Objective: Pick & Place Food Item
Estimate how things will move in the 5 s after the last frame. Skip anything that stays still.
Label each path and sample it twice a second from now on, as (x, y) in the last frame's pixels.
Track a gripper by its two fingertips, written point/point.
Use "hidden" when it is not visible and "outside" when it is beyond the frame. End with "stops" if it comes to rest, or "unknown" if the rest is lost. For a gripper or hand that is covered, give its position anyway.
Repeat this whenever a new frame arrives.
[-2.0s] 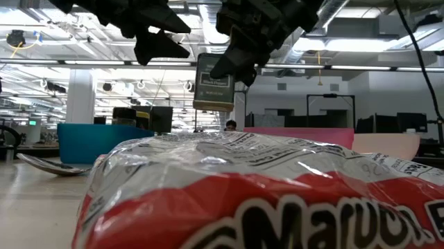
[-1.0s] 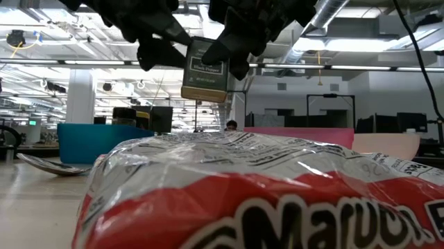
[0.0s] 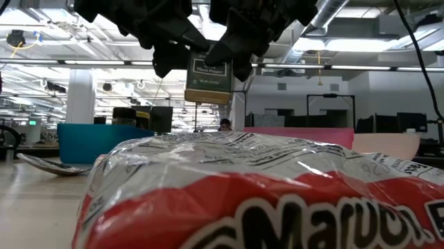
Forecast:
green black pepper tin: (210, 73) (213, 75) (215, 77) (216, 78) (216, 79) (216, 79) (216, 79) (216, 79) (216, 80) (216, 80) (190, 75)
robot's left gripper: (207, 68)/(208, 49) (211, 76)/(211, 60) (215, 73)/(216, 59) (216, 72)/(217, 60) (216, 71)/(217, 60) (216, 71)/(217, 60) (217, 71)/(217, 60) (216, 71)/(217, 60) (218, 69)/(219, 58) (215, 74)/(215, 63) (208, 81)/(209, 71)
robot's right gripper: (209, 65)/(208, 74) (211, 67)/(209, 76) (213, 68)/(212, 78) (213, 68)/(212, 78) (213, 68)/(212, 78) (213, 68)/(212, 77) (213, 68)/(212, 77) (213, 68)/(212, 77) (216, 68)/(214, 83) (238, 81)/(233, 97) (264, 55)/(259, 70)

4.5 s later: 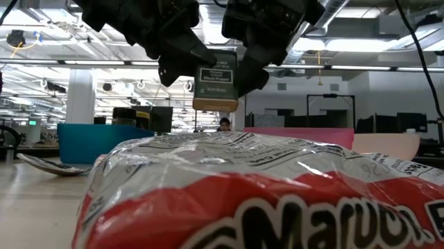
green black pepper tin: (216, 80) (190, 75) (164, 69) (138, 64) (122, 75) (112, 88) (110, 104) (107, 119) (106, 126) (105, 131) (104, 136)
robot's left gripper: (215, 74)/(215, 63) (208, 81)/(209, 71) (190, 71)/(190, 60) (141, 58)/(143, 49) (123, 68)/(129, 63) (112, 80)/(121, 78) (110, 88)/(120, 87) (108, 105)/(117, 104) (109, 115)/(118, 114) (109, 121)/(119, 120) (110, 121)/(120, 121)
robot's right gripper: (238, 81)/(233, 97) (264, 55)/(259, 70) (268, 42)/(267, 52) (275, 56)/(278, 59) stops

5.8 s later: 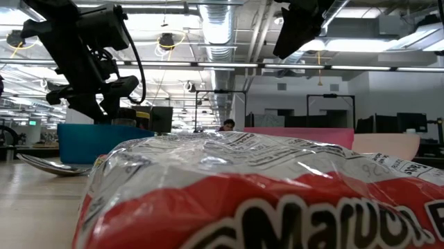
robot's left gripper: (108, 123)/(121, 122) (108, 123)/(121, 122) (110, 118)/(122, 116) (112, 111)/(123, 108) (113, 109)/(123, 106) (137, 74)/(143, 64) (132, 63)/(134, 46) (100, 92)/(108, 73) (90, 108)/(101, 89) (103, 92)/(113, 70) (82, 124)/(99, 106)
robot's right gripper: (276, 55)/(281, 58) (276, 55)/(281, 58) (276, 55)/(281, 58) (275, 55)/(281, 58) (276, 55)/(281, 58) (276, 56)/(281, 59) (276, 56)/(281, 59) (277, 56)/(283, 59) (278, 57)/(284, 60) (279, 58)/(284, 60) (282, 64)/(288, 66)

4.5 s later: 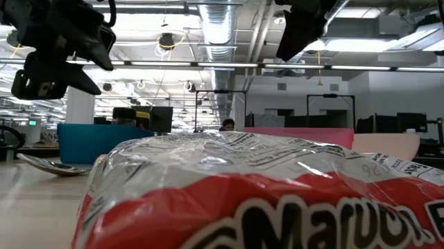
robot's left gripper: (103, 92)/(113, 70) (82, 124)/(99, 106) (88, 146)/(107, 132) (92, 163)/(113, 148) (103, 170)/(124, 156) (114, 170)/(130, 158) (122, 165)/(126, 162) (126, 162)/(127, 162) (130, 159)/(130, 159) (135, 145)/(135, 145) (158, 120)/(158, 119)
robot's right gripper: (279, 58)/(284, 60) (282, 64)/(288, 66) (279, 65)/(286, 67) (276, 65)/(284, 67) (276, 64)/(283, 66) (275, 64)/(282, 66) (275, 64)/(282, 66) (275, 64)/(282, 66) (275, 64)/(282, 66) (278, 67)/(284, 68) (275, 67)/(282, 70)

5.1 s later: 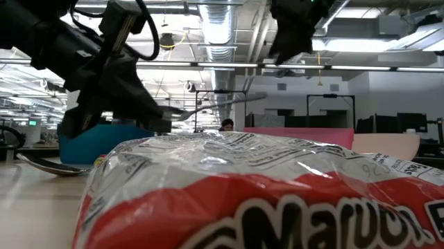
metal spoon: (207, 107) (217, 83) (219, 78) (224, 76) (230, 74) (234, 72) (234, 74) (234, 75) (234, 76) stops
robot's left gripper: (162, 115)/(162, 115) (175, 96)/(175, 96) (180, 91)/(180, 90) (194, 84)/(194, 84) (199, 83)/(199, 83) (199, 84)/(199, 84) (200, 87)/(200, 87) (200, 88)/(200, 88) stops
robot's right gripper: (271, 59)/(276, 66) (246, 27)/(247, 45) (258, 25)/(256, 46) (277, 39)/(275, 62) (270, 50)/(268, 74) (268, 49)/(266, 73) (266, 40)/(264, 66) (261, 42)/(259, 63) (247, 60)/(247, 70) (255, 64)/(255, 72) (256, 65)/(256, 73)

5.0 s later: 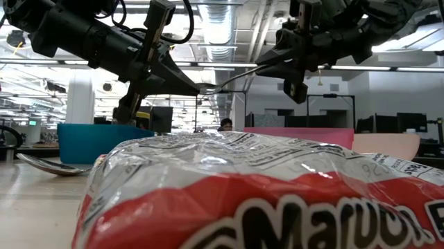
metal spoon: (234, 79) (234, 79) (232, 82) (233, 88) (236, 84) (238, 81) (224, 93) (212, 112) (211, 123) (211, 129) (212, 133)
robot's left gripper: (198, 91)/(198, 91) (198, 91)/(198, 91) (197, 93)/(198, 91) (194, 99)/(200, 87) (182, 89)/(188, 75) (186, 67)/(189, 53) (196, 33)/(196, 19) outside stops
robot's right gripper: (256, 65)/(256, 73) (256, 68)/(256, 71) (256, 70)/(256, 70) (257, 78)/(257, 78) (260, 72)/(260, 72) (260, 74)/(260, 74) (248, 78)/(248, 78) (226, 101)/(227, 101) (223, 111)/(223, 111) (220, 122)/(220, 122) (222, 124)/(223, 125)

